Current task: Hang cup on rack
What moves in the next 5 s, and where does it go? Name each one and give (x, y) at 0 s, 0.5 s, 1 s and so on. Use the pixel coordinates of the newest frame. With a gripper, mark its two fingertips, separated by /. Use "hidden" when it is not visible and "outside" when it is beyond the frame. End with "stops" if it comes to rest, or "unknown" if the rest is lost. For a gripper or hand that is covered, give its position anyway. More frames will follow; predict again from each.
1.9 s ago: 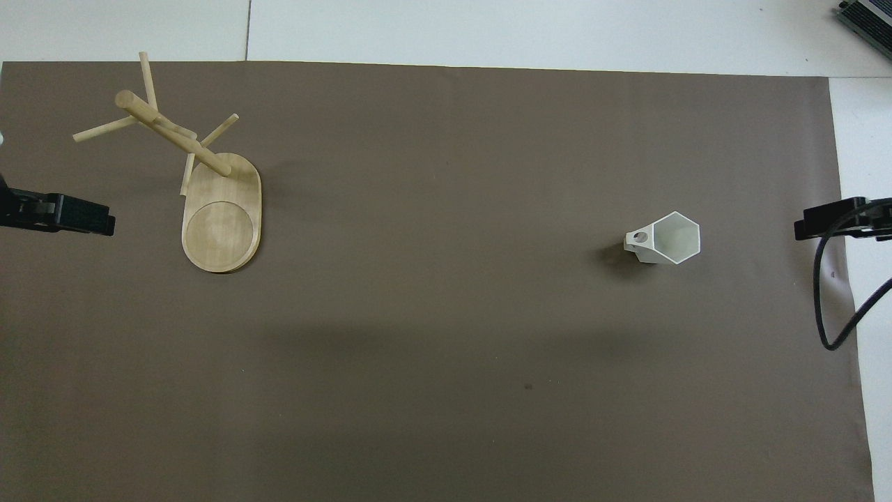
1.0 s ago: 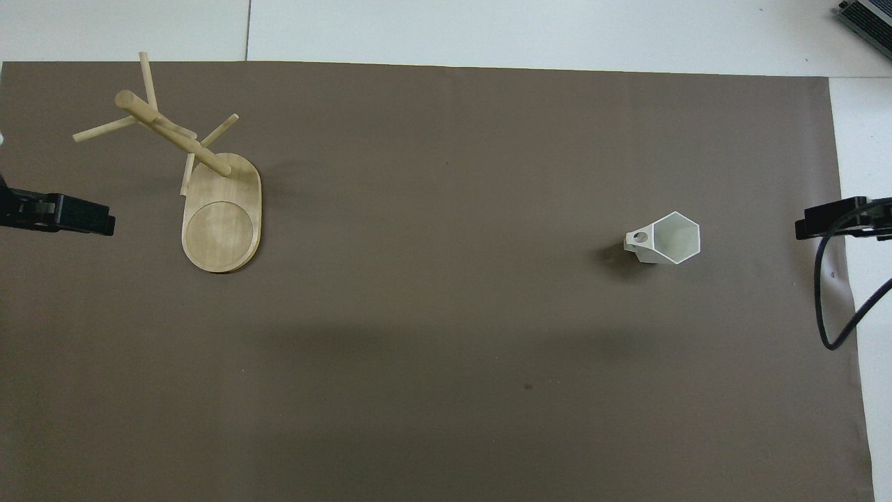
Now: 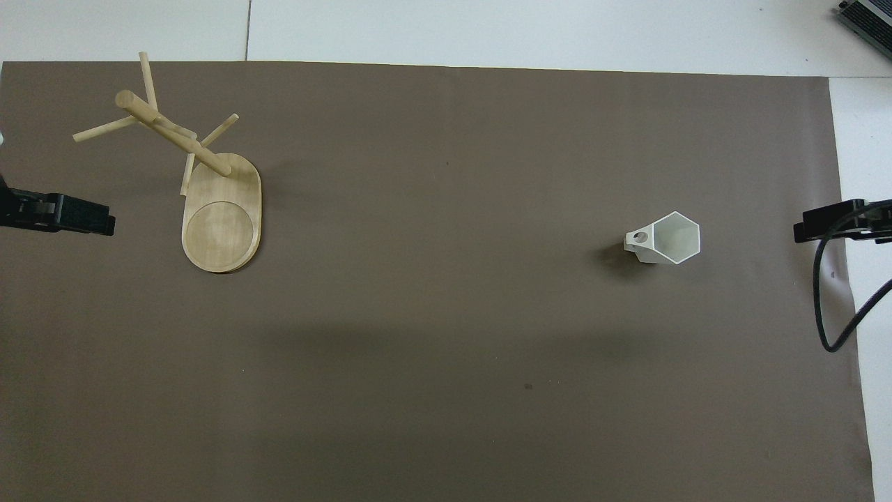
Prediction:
robot's right gripper: (877, 234)/(801, 233) (877, 234)/(801, 233) (877, 234)/(801, 233) (877, 234)/(801, 233) (877, 234)/(801, 233) (877, 234)/(801, 233) (877, 234)/(801, 233) (876, 231)/(800, 230) (863, 205)/(787, 204) (807, 203)/(740, 203) (755, 202)/(696, 202)

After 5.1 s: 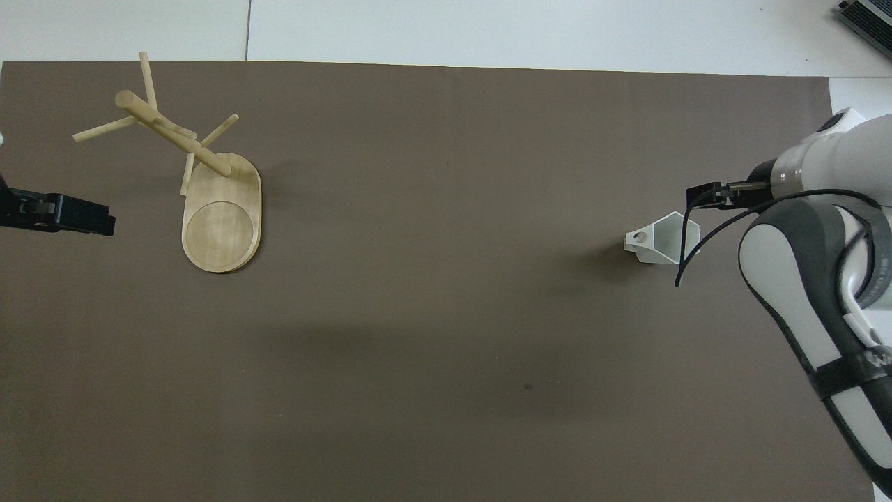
white hexagonal cup: (665, 240) (665, 240) (665, 240) (665, 240) (665, 240) (661, 236) (654, 228) (649, 222) (626, 208) (586, 208) (513, 219)
robot's left gripper: (105, 225)/(26, 219) (105, 225)/(26, 219) (105, 225)/(26, 219) (105, 225)/(26, 219) (105, 225)/(26, 219) (105, 225)/(26, 219) (105, 225)/(26, 219) (105, 225)/(26, 219) (105, 225)/(26, 219) (109, 228)/(31, 222) (125, 228)/(49, 254)
robot's right gripper: (746, 202)/(690, 203) (727, 217)/(674, 215) (717, 231)/(665, 227) (717, 229)/(669, 224) (714, 229)/(670, 224) (694, 230)/(678, 228) (688, 228)/(683, 228) (682, 216)/(678, 216) (662, 202)/(657, 201) (621, 204)/(617, 203) (549, 214)/(545, 214)

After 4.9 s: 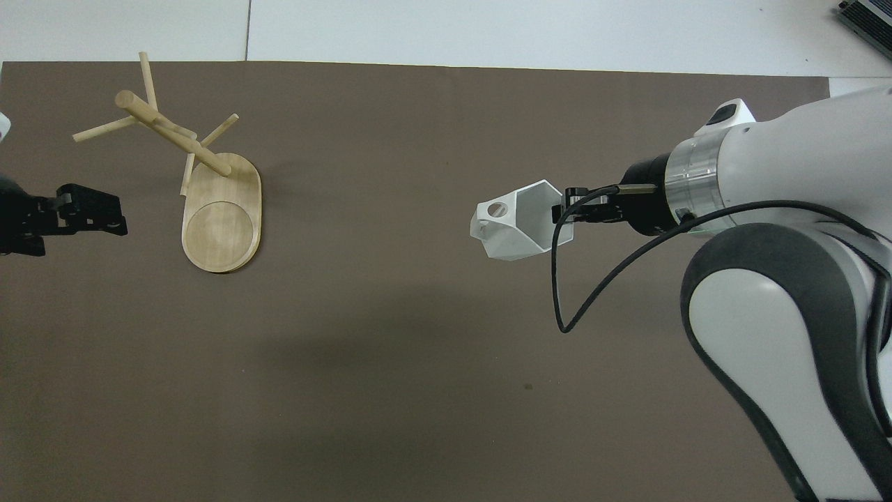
white hexagonal cup: (523, 220) (457, 212) (434, 212) (397, 213) (365, 215) (348, 216) stops
robot's left gripper: (118, 225)/(40, 246) (172, 282)/(101, 322) (206, 282)/(168, 353) (210, 246)/(202, 323) (231, 222)/(230, 295) (250, 209)/(252, 283) (280, 197)/(286, 271) (308, 197)/(313, 271) (321, 195)/(325, 271) (330, 198)/(334, 274) (338, 207)/(341, 262)
robot's right gripper: (558, 214)/(553, 214) (501, 208)/(496, 207) (479, 208)/(475, 207) (442, 210)/(437, 210) (411, 211)/(406, 210) (395, 211)/(391, 210) stops

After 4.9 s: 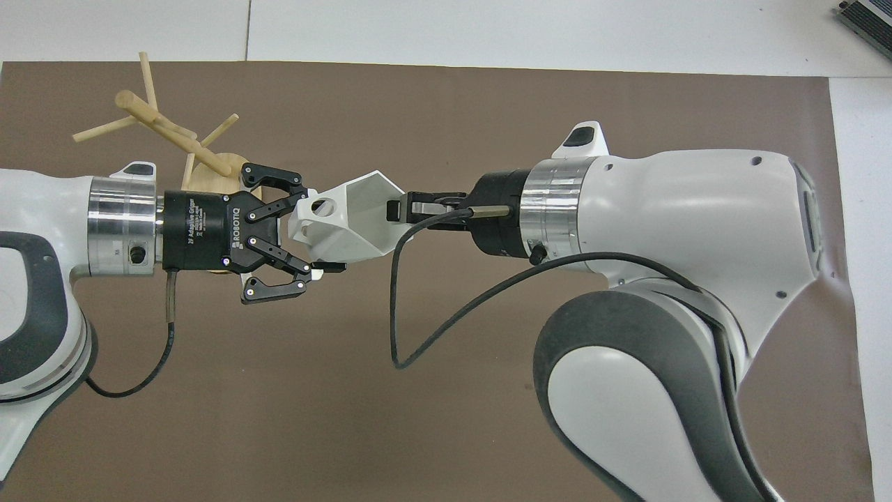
white hexagonal cup: (350, 219) (347, 222) (339, 231) (298, 222) (266, 201) (249, 178) (241, 165) (241, 154) (240, 152) (237, 151) (230, 148)
robot's left gripper: (338, 207)/(341, 262) (336, 211)/(338, 265) (325, 220)/(327, 272) (281, 222)/(286, 269) (240, 201)/(257, 240) (226, 187)/(252, 217) (220, 180)/(249, 205) (224, 173)/(256, 193) (222, 171)/(254, 190) stops
robot's right gripper: (396, 210)/(391, 210) (394, 214)/(389, 213) (406, 212)/(382, 210) (419, 214)/(374, 208) (431, 215)/(372, 204) (441, 211)/(381, 202) (469, 191)/(409, 197) (511, 180)/(456, 201) (574, 179)/(522, 214) (631, 178)/(585, 222) (691, 176)/(645, 223)

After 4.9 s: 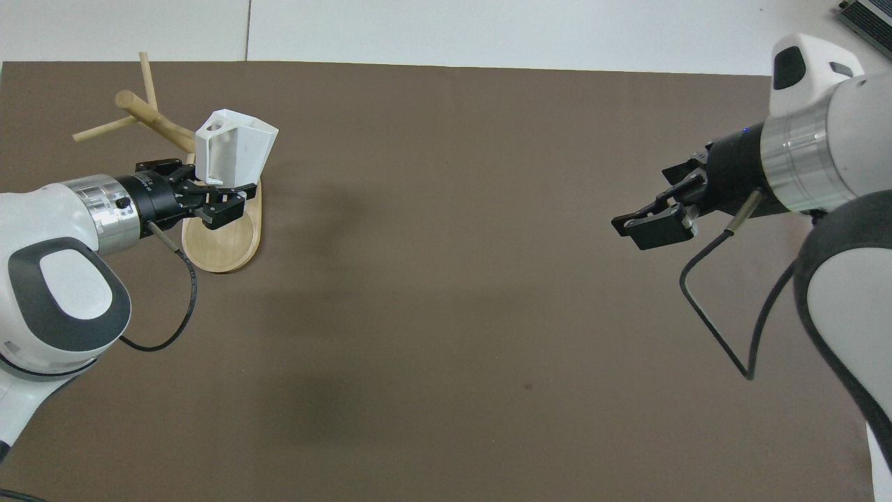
white hexagonal cup: (234, 149) (219, 144) (211, 139) (203, 135) (200, 134) (196, 135) (197, 137) stops
robot's left gripper: (218, 168)/(250, 187) (202, 165)/(235, 182) (196, 162)/(229, 176) (192, 160)/(226, 170) (192, 159)/(227, 167) (191, 160)/(225, 165) (177, 161)/(224, 167) (149, 165)/(200, 179) (98, 171)/(151, 203) (86, 172)/(124, 227) (79, 167)/(87, 234)
robot's right gripper: (667, 178)/(620, 224) (769, 166)/(714, 216) (852, 157)/(788, 201) outside/(845, 159) outside/(826, 161) outside/(818, 185) (891, 199)/(816, 196) outside/(819, 203) outside/(827, 204) stops

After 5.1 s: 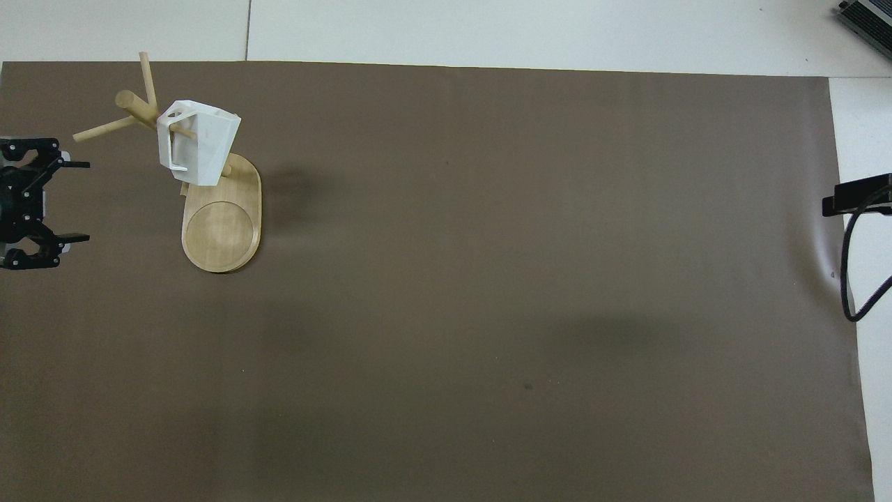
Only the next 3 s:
robot's left gripper: (79, 165)/(79, 232) (83, 163)/(59, 227) (70, 186)/(7, 226) (78, 224)/outside (109, 232)/(28, 237) (118, 227)/(38, 233) (116, 236)/(36, 238)

